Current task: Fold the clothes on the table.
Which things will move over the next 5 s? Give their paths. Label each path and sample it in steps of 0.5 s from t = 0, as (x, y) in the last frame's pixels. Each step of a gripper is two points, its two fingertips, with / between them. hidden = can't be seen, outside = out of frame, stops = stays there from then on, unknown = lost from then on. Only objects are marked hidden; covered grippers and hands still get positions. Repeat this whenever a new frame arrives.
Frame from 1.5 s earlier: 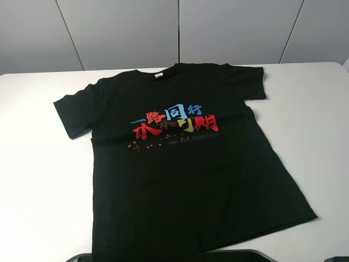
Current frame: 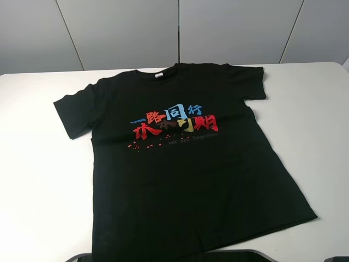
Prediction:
left gripper: outside outside outside outside outside (71, 105)/(79, 100) (85, 132)/(91, 127) (91, 139)/(97, 134) (96, 144)/(102, 139) (96, 144)/(103, 139) (88, 146)/(103, 141)
right gripper: outside outside outside outside outside (274, 104)/(268, 98) (248, 116)/(241, 111) (248, 119)/(241, 114) (251, 121)/(243, 117) (252, 125)/(244, 120) (254, 124)/(240, 120)

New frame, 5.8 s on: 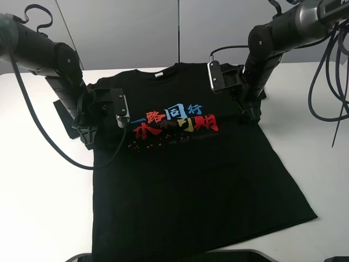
black printed T-shirt: (182, 159) (182, 156) (180, 152) (176, 108) (178, 47) (178, 89) (178, 109) (182, 117) (187, 106) (186, 94) (185, 89)
left gripper: (89, 150)/(101, 142) (91, 149)/(97, 145) (92, 144)/(96, 141) (89, 91)/(92, 90) (86, 36)/(90, 34) (87, 72)/(92, 70) (82, 120)/(86, 119) (87, 142)/(91, 140) (100, 116)/(104, 113) (97, 88)/(101, 86) (92, 81)/(97, 80)
right gripper: (255, 124)/(240, 120) (258, 125)/(250, 122) (257, 121)/(254, 119) (257, 80)/(254, 79) (260, 25)/(256, 23) (249, 73)/(245, 70) (250, 112)/(246, 110) (247, 128)/(243, 125) (240, 109)/(236, 107) (240, 103)/(237, 101) (244, 101)/(240, 99)

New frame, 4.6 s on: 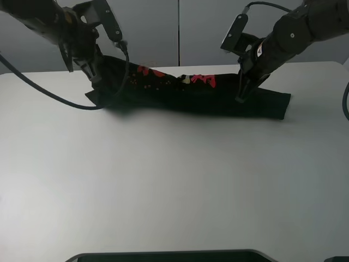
black printed T-shirt: (185, 92) (185, 89) (189, 90) (192, 100) (195, 112) (194, 107) (194, 108) (195, 112) stops
left gripper: (97, 82)/(100, 80) (91, 81)/(96, 79) (92, 95)/(96, 93) (85, 113)/(91, 111) (83, 110)/(91, 108) (93, 106)/(98, 104) (99, 106)/(103, 104) (108, 117)/(111, 115) (108, 118)/(113, 115) (104, 110)/(114, 102) (109, 99)/(118, 92)
right gripper: (240, 102)/(237, 100) (245, 101)/(241, 99) (253, 97)/(248, 95) (269, 99)/(263, 96) (281, 96)/(276, 93) (265, 97)/(261, 95) (253, 106)/(249, 104) (247, 114)/(243, 112) (248, 115)/(241, 109) (261, 87)/(257, 82) (281, 84)/(266, 81)

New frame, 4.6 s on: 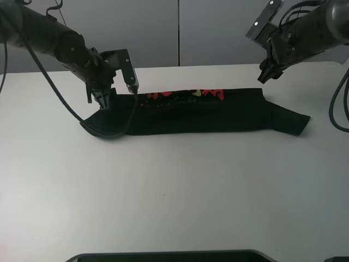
black printed T-shirt: (194, 113) (194, 113) (194, 113) (194, 113) (193, 113) (194, 113) (210, 113) (246, 112) (231, 112) (211, 113) (245, 109)
left gripper: (104, 109)/(114, 100) (110, 98)/(118, 91) (117, 87)/(122, 81) (118, 85)/(123, 80) (119, 83)/(124, 77) stops
right gripper: (263, 83)/(259, 79) (284, 85)/(267, 81) (304, 86)/(275, 83) (286, 108)/(261, 100) (274, 112)/(250, 98) (264, 111)/(251, 102) (273, 102)/(268, 96) (310, 85)/(305, 80) (259, 80)/(255, 75) (244, 82)/(241, 78) (311, 86)/(305, 81)

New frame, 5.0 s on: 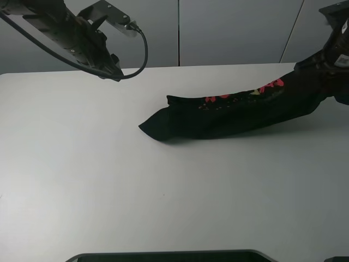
black printed T-shirt: (245, 109) (246, 109) (247, 110) (246, 110) (239, 112) (231, 114) (225, 115) stops
left gripper: (118, 82)/(124, 76) (116, 72)/(121, 66) (113, 63)/(118, 57) (110, 54)/(116, 47) (109, 47)/(114, 40) (107, 41)/(112, 34) (105, 35)/(111, 28) outside outside outside outside
right gripper: (311, 86)/(305, 81) (288, 86)/(283, 81) (266, 86)/(261, 82) (247, 86)/(243, 82) (247, 87)/(238, 81) (246, 87)/(234, 81) (241, 90)/(226, 83) (215, 104)/(198, 97) (198, 110)/(180, 103) (194, 104)/(178, 97) (202, 106)/(185, 101)

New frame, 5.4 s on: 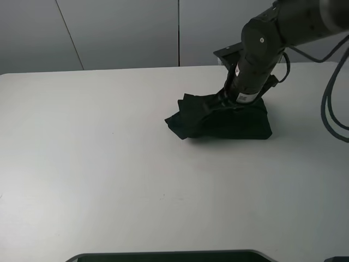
black printed T-shirt: (224, 116) (221, 117) (217, 119) (213, 121) stops
right gripper: (222, 119)/(203, 114) (208, 119)/(190, 114) (193, 119)/(178, 113) (179, 120)/(166, 113) (184, 113)/(171, 106) (189, 106)/(176, 100) outside outside outside outside outside

